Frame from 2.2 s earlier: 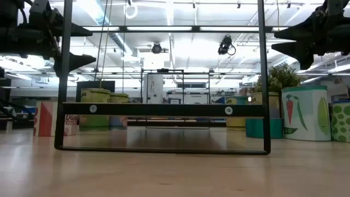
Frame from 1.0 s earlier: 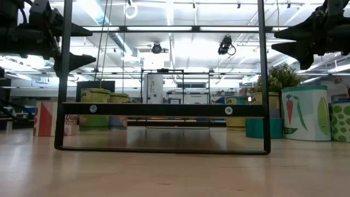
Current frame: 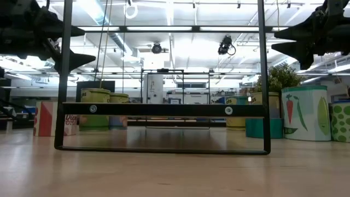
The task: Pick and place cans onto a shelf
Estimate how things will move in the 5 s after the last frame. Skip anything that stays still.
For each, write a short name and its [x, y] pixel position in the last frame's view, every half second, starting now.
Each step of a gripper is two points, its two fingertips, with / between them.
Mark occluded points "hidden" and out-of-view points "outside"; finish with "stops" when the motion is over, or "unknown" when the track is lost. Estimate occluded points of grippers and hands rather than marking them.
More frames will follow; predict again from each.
green and yellow can: [95, 109] [95, 109] [95, 109] [95, 109] [95, 109] [95, 109] [95, 109] [95, 109] [96, 109] [96, 106] [96, 102]
robot's left gripper: [94, 59]/[84, 34] [95, 51]/[82, 27] [107, 66]/[105, 51] [114, 69]/[117, 54] [115, 78]/[120, 68] [113, 80]/[118, 69] [79, 85]/[79, 74] [80, 104]/[84, 103] [91, 111]/[98, 114] [96, 109]/[104, 111] [97, 102]/[102, 99]
robot's right gripper: [274, 36]/[271, 47] [275, 26]/[272, 36] [276, 18]/[276, 29] [276, 30]/[280, 39] [270, 28]/[272, 37] [263, 29]/[265, 38] [245, 18]/[247, 25] [232, 26]/[234, 32] [228, 32]/[229, 38] [224, 37]/[225, 43] [224, 38]/[225, 43]

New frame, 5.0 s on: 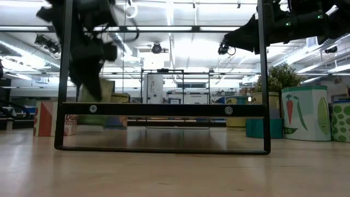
green and yellow can: [96, 102] [136, 74] [179, 88] [192, 92] [194, 92] [194, 91] [194, 91] [194, 91] [193, 91] [197, 92] [200, 92]
robot's left gripper: [97, 102]/[102, 99] [138, 78]/[144, 73] [180, 89]/[185, 89] [192, 95]/[197, 95] [193, 91]/[198, 96] [194, 90]/[199, 95] [193, 85]/[200, 86] [197, 71]/[202, 71] [179, 70]/[181, 78] [181, 72]/[185, 84] [178, 68]/[183, 80]
robot's right gripper: [224, 38]/[225, 43] [225, 36]/[224, 40] [226, 47]/[227, 48] [227, 51]/[228, 51] stops

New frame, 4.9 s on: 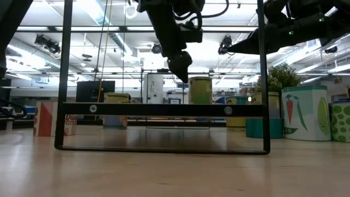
green and yellow can: [200, 92] [200, 92] [199, 92] [196, 93] stops
purple and yellow can: [116, 111] [116, 111] [116, 111] [116, 111] [116, 111] [116, 111] [116, 111] [118, 111] [122, 111] [124, 111] [126, 102]
robot's left gripper: [181, 69]/[187, 81] [160, 69]/[164, 79] [146, 67]/[151, 75] [135, 57]/[143, 62] [110, 83]/[112, 89] [90, 88]/[90, 93] [89, 106]/[96, 111] [104, 110]/[110, 114] [117, 103]/[122, 106] [121, 101]/[126, 102] [123, 94]/[128, 94]
robot's right gripper: [227, 50]/[227, 50] [225, 67]/[224, 65] [215, 81]/[216, 76] [208, 90]/[209, 84] [216, 83]/[217, 77] [220, 85]/[220, 79] [217, 80]/[217, 74] stops

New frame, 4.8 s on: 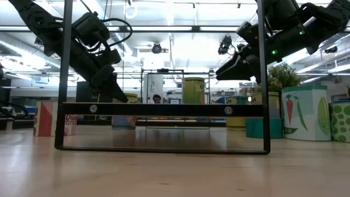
purple and yellow can: [125, 111] [129, 89] [155, 88] [162, 91] [165, 92] stops
robot's left gripper: [122, 100]/[127, 100] [126, 78]/[131, 76] [150, 82]/[157, 77] [160, 85]/[167, 83] [160, 86]/[167, 83] [160, 84]/[167, 84] [156, 81]/[164, 86] [155, 78]/[161, 82] [141, 77]/[146, 79] [135, 90]/[139, 93] [126, 85]/[128, 82]

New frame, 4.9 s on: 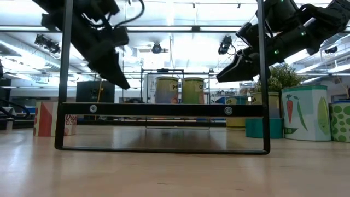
teal and yellow can: [237, 113] [237, 113] [237, 113] [237, 113] [237, 113] [237, 113] [236, 113] [236, 104] [231, 89] [221, 85] [210, 83]
robot's left gripper: [127, 88]/[130, 87] [143, 63]/[146, 60] [141, 64]/[146, 62] [141, 65]/[146, 62] [140, 66]/[146, 62] [140, 66]/[147, 61] [140, 66]/[147, 62] [140, 66]/[147, 62] [140, 66]/[146, 62] [142, 64]/[148, 60] [142, 64]/[148, 59]
robot's right gripper: [217, 80]/[217, 77] [219, 76]/[221, 73] [226, 79]/[228, 77] [230, 93]/[230, 91] [233, 99]/[231, 96] [238, 104]/[236, 103] [237, 104]/[235, 103] [238, 96]/[236, 97] [232, 80]/[229, 84] [210, 58]/[208, 65] [207, 62]/[206, 69]

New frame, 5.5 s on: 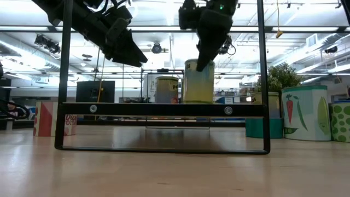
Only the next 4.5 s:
teal and yellow can: [199, 82] [199, 85] [200, 87] [200, 87] [200, 87] [197, 88] [196, 89] [196, 89] [196, 89] [187, 88]
robot's right gripper: [200, 71]/[199, 74] [197, 75]/[198, 76] [193, 67]/[194, 68] [200, 46]/[197, 48] [207, 65]/[199, 55] [201, 78]/[195, 62] [196, 73]/[192, 58] [217, 67]/[216, 57] [214, 87]/[215, 74] [203, 79]/[204, 67]

